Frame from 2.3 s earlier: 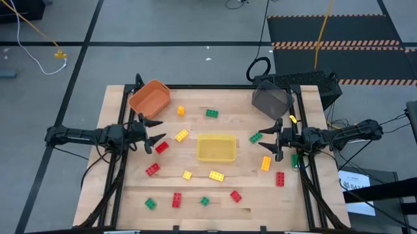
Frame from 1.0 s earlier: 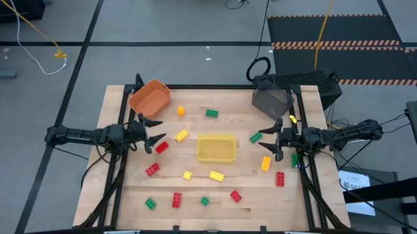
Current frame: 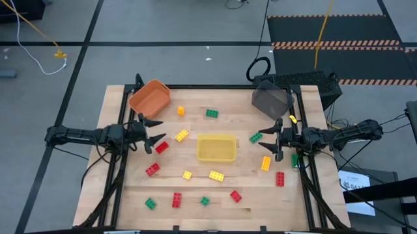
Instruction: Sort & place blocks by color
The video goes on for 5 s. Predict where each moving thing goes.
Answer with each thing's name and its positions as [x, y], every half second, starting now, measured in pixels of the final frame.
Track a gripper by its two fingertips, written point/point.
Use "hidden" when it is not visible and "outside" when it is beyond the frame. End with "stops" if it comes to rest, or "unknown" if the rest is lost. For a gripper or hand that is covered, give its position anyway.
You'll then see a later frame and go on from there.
robot's left gripper: [163, 123]/[166, 134] [163, 123]/[166, 134] [163, 123]/[166, 134] [164, 123]/[166, 134] [163, 123]/[166, 132] [164, 123]/[166, 132] [162, 119]/[165, 129] [158, 115]/[163, 122] [158, 116]/[163, 121] [161, 124]/[167, 132] [155, 139]/[161, 148]
robot's right gripper: [258, 144]/[258, 133] [258, 144]/[258, 133] [258, 144]/[258, 133] [258, 143]/[259, 133] [263, 138]/[262, 128] [265, 134]/[265, 123] [264, 133]/[265, 123] [263, 134]/[264, 124] [258, 127]/[263, 118] [251, 128]/[256, 118] [247, 127]/[252, 116]

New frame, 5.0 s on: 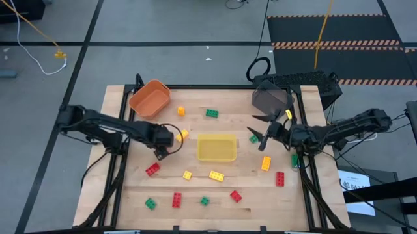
red toy brick: hidden hidden [164, 149] [163, 142] [162, 135] [154, 104] [150, 92] [152, 98] [153, 101] stops
robot's left gripper: [155, 139]/[161, 148] [160, 139]/[166, 148] [163, 143]/[170, 151] [165, 143]/[169, 149] [163, 130]/[166, 134] [156, 97]/[160, 101] [148, 88]/[153, 91] [144, 87]/[156, 92] [147, 88]/[156, 93] [167, 101]/[174, 108] [175, 106]/[181, 114]

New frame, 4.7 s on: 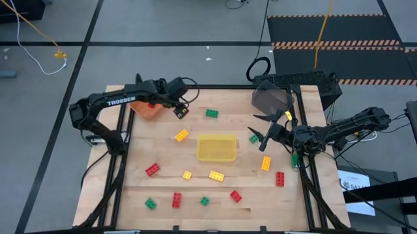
yellow toy brick: [182, 135] [182, 135] [182, 135] [182, 135] [181, 135] [182, 135] [193, 138] [205, 141] [208, 143] stops
robot's left gripper: [175, 99]/[182, 107] [180, 117]/[185, 125] [177, 123]/[182, 132] [179, 129]/[185, 137] [178, 132]/[183, 139] [178, 135]/[181, 139] [193, 127]/[195, 132] [202, 139]/[204, 144] [205, 135]/[209, 147] [195, 128]/[200, 140] [207, 115]/[210, 125]

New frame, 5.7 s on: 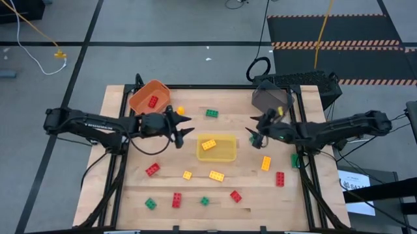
green toy brick: [255, 137] hidden [255, 137] hidden hidden hidden hidden hidden hidden [271, 101] [271, 102]
robot's left gripper: [192, 119]/[195, 128] [187, 130]/[190, 138] [187, 138]/[188, 147] stops
robot's right gripper: [245, 126]/[250, 117] [248, 129]/[250, 119] [258, 139]/[257, 127] [259, 140]/[257, 128] [259, 141]/[256, 130] [257, 141]/[256, 135] [254, 128]/[253, 124] [270, 107]/[272, 103] [272, 102]/[278, 95] [268, 108]/[275, 98] [260, 135]/[264, 123]

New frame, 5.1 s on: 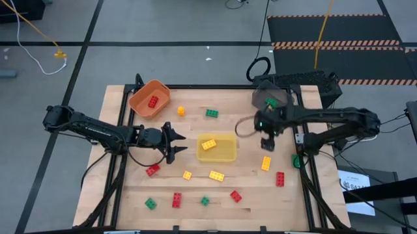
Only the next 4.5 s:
orange-yellow toy brick: [266, 163] hidden hidden hidden hidden [225, 152] [223, 149] stops
robot's right gripper: [263, 143]/[266, 131] [266, 164]/[260, 152] [270, 168]/[262, 157] [269, 168]/[261, 159] [261, 164]/[258, 160] [229, 158]/[227, 152] [220, 150]/[219, 145] [219, 150]/[218, 140] [220, 162]/[218, 150] [221, 174]/[221, 162]

